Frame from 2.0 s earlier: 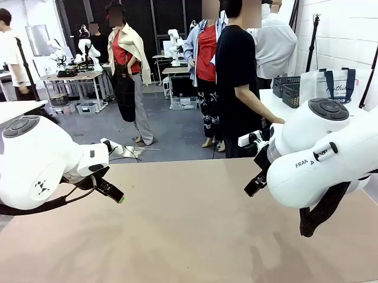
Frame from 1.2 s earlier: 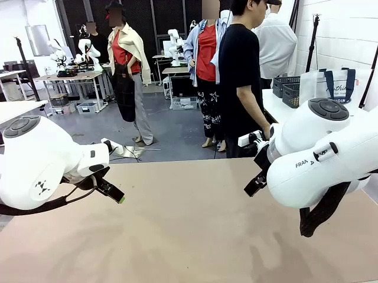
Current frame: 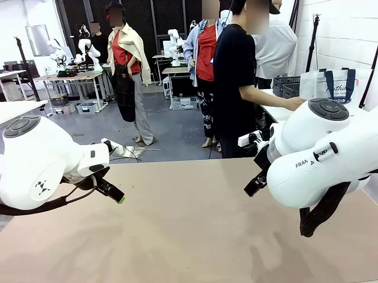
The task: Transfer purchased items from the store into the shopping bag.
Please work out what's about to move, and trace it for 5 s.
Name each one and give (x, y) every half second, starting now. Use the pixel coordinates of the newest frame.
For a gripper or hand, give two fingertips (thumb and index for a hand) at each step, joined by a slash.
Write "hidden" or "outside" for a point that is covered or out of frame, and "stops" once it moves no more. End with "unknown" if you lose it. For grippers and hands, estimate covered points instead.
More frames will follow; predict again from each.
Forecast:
translucent white shopping bag with navy handles: (332, 93) (327, 93) (294, 98) (261, 103) (214, 120) (200, 150) (192, 165) stops
hand on the left: (306, 100)/(311, 105) (304, 100)/(309, 105) (269, 104)/(273, 109) (235, 107)/(237, 112) (197, 122)/(199, 129) (191, 132)/(189, 142) (186, 135)/(184, 147) (183, 132)/(180, 144) (181, 135)/(178, 145) (182, 135)/(179, 145) (202, 147)/(198, 156)
hand on the right: outside outside outside outside (232, 119)/(230, 130) (215, 139)/(219, 156) (212, 145)/(218, 166) (221, 134)/(227, 154) (250, 145)/(255, 153) (249, 146)/(254, 154) outside

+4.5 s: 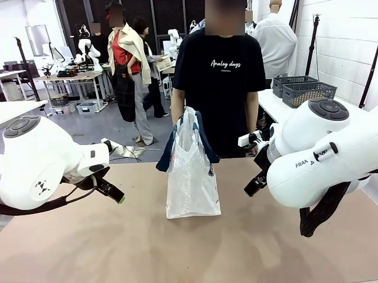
dark gray plastic basket: (309, 95) (309, 95) (309, 95) (309, 95) (309, 95) (309, 95) (309, 95) (311, 95) (312, 97) (312, 101) (300, 127)
brown spiral notebook: (309, 98) (309, 98) (309, 98) (309, 98) (309, 98) (309, 98) (309, 98) (311, 98) (311, 100) (309, 106) (295, 132)
hand on the left: (182, 135)/(179, 145) (202, 147)/(198, 156) (222, 159)/(218, 167) outside outside outside (297, 94)/(295, 103) (301, 94)/(298, 105) (293, 100)/(299, 110) (283, 103)/(290, 112) (260, 116)/(265, 129)
hand on the right: (249, 146)/(254, 154) outside outside outside outside (301, 92)/(305, 96) (300, 92)/(304, 97) (291, 88)/(298, 91) (282, 91)/(290, 94) (282, 93)/(286, 98) (272, 108)/(280, 116)
robot's left gripper: (122, 201)/(103, 190) (122, 201)/(103, 190) (122, 202)/(103, 190) (138, 197)/(121, 187) (143, 158)/(125, 152) (154, 128)/(136, 123) (157, 128)/(139, 124) (173, 119)/(151, 121) (178, 123)/(157, 127) (181, 125)/(160, 129) (183, 128)/(162, 132)
robot's right gripper: (268, 180)/(248, 194) (268, 180)/(248, 194) (268, 180)/(248, 194) (256, 180)/(236, 192) (259, 150)/(237, 157) (254, 112)/(231, 117) (256, 115)/(232, 121) (238, 103)/(213, 103) (219, 104)/(195, 102) (218, 105)/(194, 103) (211, 116)/(188, 114)

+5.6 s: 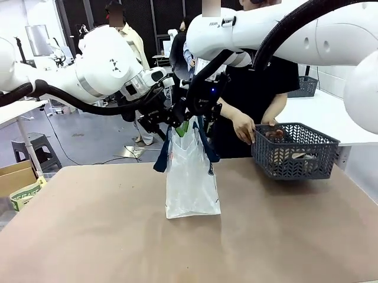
translucent white shopping bag with navy handles: (190, 167) (190, 167) (191, 166) (191, 162) (190, 159) stops
dark gray plastic basket: (295, 151) (300, 166) (303, 180) stops
brown spiral notebook: (289, 157) (294, 170) (294, 181) (297, 182) (297, 182) (270, 160) (244, 138) (217, 116) (216, 116) (214, 116) (211, 110)
black bundled cable with adapter: hidden hidden hidden hidden hidden hidden hidden (311, 188) (306, 184) (301, 180) (297, 171)
hand on the left: (254, 127)/(255, 142) (256, 137)/(256, 154) (258, 146)/(258, 165) (262, 147)/(255, 163) (258, 137)/(256, 149) (246, 127)/(243, 139) (234, 117)/(230, 128) (222, 107)/(217, 118) (218, 109)/(213, 119) (214, 111)/(209, 120) (208, 105)/(203, 112)
hand on the right: (272, 124)/(280, 134) (276, 133)/(286, 143) (279, 141)/(289, 151) (280, 128)/(292, 141) (290, 163)/(309, 170) (289, 157)/(305, 163) (287, 151)/(300, 157) (286, 145)/(296, 150) (289, 152)/(299, 161) (293, 158)/(303, 173) (295, 159)/(303, 176)
robot's left gripper: (183, 136)/(165, 140) (180, 139)/(172, 140) (172, 139)/(172, 139) (154, 140)/(154, 140) (148, 139)/(148, 139) stops
robot's right gripper: (205, 132)/(184, 131) (200, 135)/(191, 135) (204, 136)/(203, 136) (227, 133)/(226, 133) (232, 134)/(231, 134) (236, 135)/(235, 135) stops

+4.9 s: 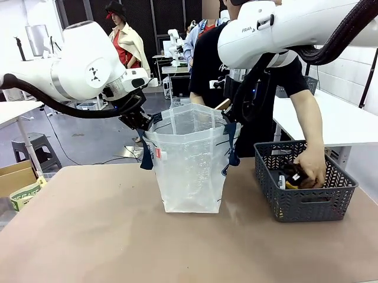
brown spiral notebook: (213, 116) (200, 86) (186, 56) (181, 83) (185, 112) (190, 118) (187, 135) (182, 167) (186, 178) (189, 187) (189, 188)
black bundled cable with adapter: (298, 176) (294, 148) (290, 121) (292, 107) (294, 105) (287, 104) (284, 100) (261, 98) (212, 97) (174, 106) (182, 154)
hand on the left: (211, 112)/(206, 120) (194, 77)/(191, 80) (178, 41)/(177, 40) (179, 60)/(173, 57) (179, 102)/(170, 103) (182, 108)/(172, 108) (181, 116)/(172, 117) (174, 128)/(167, 133) (170, 105)/(166, 113) (168, 89)/(166, 98) (174, 97)/(171, 106)
hand on the right: (296, 163)/(306, 182) (289, 140)/(291, 155) (282, 117)/(276, 129) (284, 104)/(275, 116) (286, 102)/(278, 114) (279, 100)/(270, 113) (276, 97)/(267, 109) (256, 93)/(250, 109) (211, 88)/(207, 108) (175, 86)/(174, 109) (174, 99)/(174, 117)

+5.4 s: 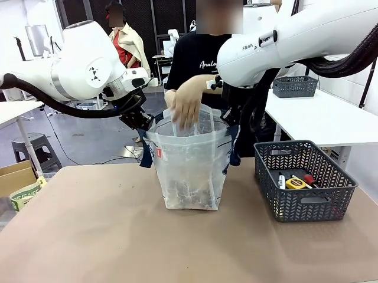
yellow tape measure: (295, 184) (295, 184) (295, 184) (303, 167) (302, 164) hidden hidden hidden hidden hidden (197, 184)
white and blue stationery item: (282, 183) (282, 183) (282, 183) (285, 185) (286, 185) (289, 165) (262, 119) (193, 74) (188, 171) (202, 191) (202, 192)
yellow utility knife: (279, 200) (279, 200) (279, 200) (282, 196) (282, 192) (285, 173) (262, 125) (191, 78) (184, 167) (198, 182) (203, 190)
white marker with black cap: (303, 183) (303, 183) (303, 183) (303, 182) (304, 182) (295, 184) (294, 179) hidden (194, 91) (181, 123) (185, 187)
red-handled screwdriver: (312, 183) (312, 183) (312, 183) (312, 183) (312, 183) (311, 187) (321, 198) stops
hand on the left: (178, 103)/(175, 112) (232, 141)/(226, 147) (286, 178)/(276, 182) (288, 185)/(283, 189) (289, 181)/(283, 189) (293, 158)/(282, 173) (263, 119)/(259, 126) (198, 70)/(193, 81) (188, 103)/(178, 125) (189, 61)/(194, 69) (201, 81)/(204, 90)
hand on the right: (173, 109)/(175, 123) (233, 147)/(241, 154) (293, 186)/(307, 186) (292, 167)/(307, 172) (295, 177)/(311, 176) (298, 176)/(322, 182) (288, 176)/(298, 180) outside (195, 80)/(197, 91) (177, 110)/(185, 120) (188, 94)/(192, 103)

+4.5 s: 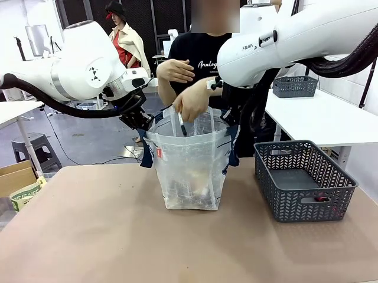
yellow utility knife: (198, 182) (203, 190) (205, 192) (205, 192) (205, 192) (205, 192) (205, 192) (205, 192) stops
white marker with black cap: (181, 123) (185, 187) (187, 200) stops
red-handled screwdriver: (321, 198) (321, 198) (321, 198) (321, 198) (321, 198) (317, 196) (313, 188) (287, 173) (246, 154) (205, 136) (194, 193)
slim metal-shaft screwdriver: hidden hidden hidden hidden hidden (273, 142) (222, 111) (192, 116) (186, 151) (180, 186) (179, 193)
hand on the left: (189, 61)/(194, 69) (201, 81)/(204, 90) (265, 110)/(261, 121) (272, 159)/(274, 167) (271, 171)/(275, 178) (271, 142)/(269, 147) (221, 103)/(220, 109) (194, 88)/(193, 96) (189, 89)/(186, 98) (184, 91)/(179, 100) (201, 105)/(197, 114)
hand on the right: (177, 110)/(185, 120) (188, 94)/(192, 103) (266, 140)/(273, 149) (287, 164)/(298, 171) (297, 184)/(313, 187) (301, 189)/(316, 193) (302, 184)/(319, 189) (276, 163)/(293, 174) (231, 133)/(247, 152) (186, 104)/(201, 131) (208, 61)/(203, 68)

